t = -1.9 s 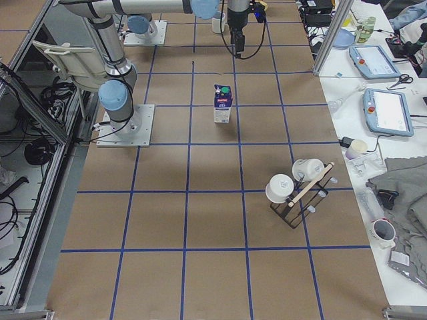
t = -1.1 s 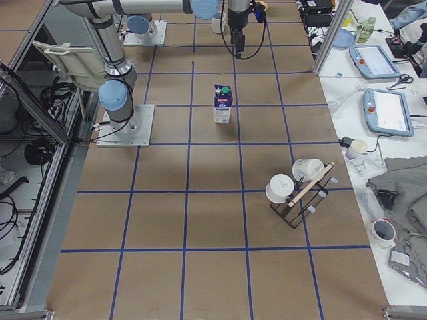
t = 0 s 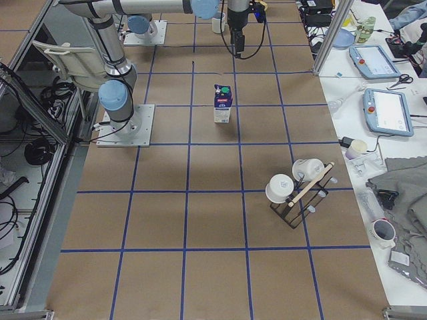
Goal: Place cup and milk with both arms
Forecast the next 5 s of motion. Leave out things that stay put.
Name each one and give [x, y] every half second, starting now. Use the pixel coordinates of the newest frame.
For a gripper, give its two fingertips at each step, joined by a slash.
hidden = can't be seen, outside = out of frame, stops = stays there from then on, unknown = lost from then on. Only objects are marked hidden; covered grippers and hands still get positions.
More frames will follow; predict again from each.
white cup: [219, 23] [219, 23] [219, 23] [219, 23] [219, 23] [219, 23] [222, 22] [225, 21] [244, 21] [246, 34] [248, 48]
robot's left gripper: outside outside outside outside/[223, 2] [213, 6]/[217, 14] [213, 11]/[218, 18] [215, 17]/[216, 19] [223, 13]/[224, 13] [238, 14]/[239, 14] [243, 27]/[243, 27] [243, 43]/[244, 43]

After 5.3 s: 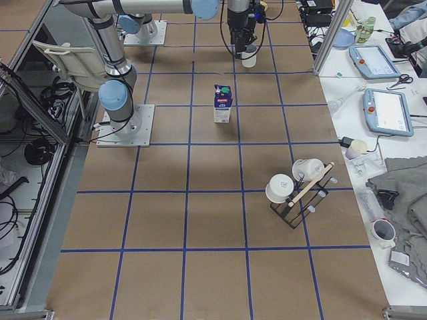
white cup: [249, 56] [246, 61] [245, 63] stops
blue and white milk carton: [223, 104] [223, 104] [223, 104] [223, 104] [223, 104] [223, 104] [223, 104] [227, 99] [231, 93] [236, 86] [242, 79]
robot's left gripper: [243, 50]/[244, 50] [241, 55]/[241, 56] [238, 56]/[240, 57] [241, 42]/[249, 46] [248, 3]/[255, 9] outside outside outside outside outside outside
robot's right gripper: [233, 45]/[238, 58] [233, 45]/[238, 58] [234, 45]/[238, 58] [233, 45]/[238, 58] [234, 52]/[238, 64] [227, 77]/[230, 90] [220, 89]/[222, 101] [222, 93]/[223, 98] [230, 85]/[231, 90] [231, 72]/[232, 77] [240, 67]/[241, 71]

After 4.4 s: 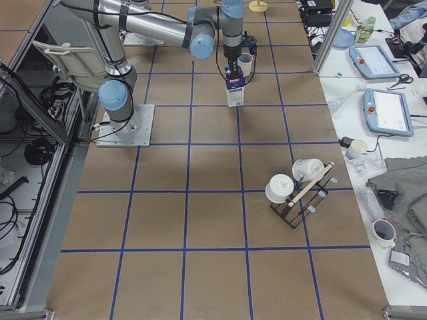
blue and white milk carton: [235, 87] [241, 80] [248, 72] [246, 72] stops
robot's right gripper: [232, 73]/[233, 78] [237, 67]/[238, 72] [247, 59]/[248, 64] [246, 58]/[246, 63] [245, 56]/[246, 65] [243, 39]/[244, 50] [228, 32]/[229, 44] [223, 33]/[225, 45] stops

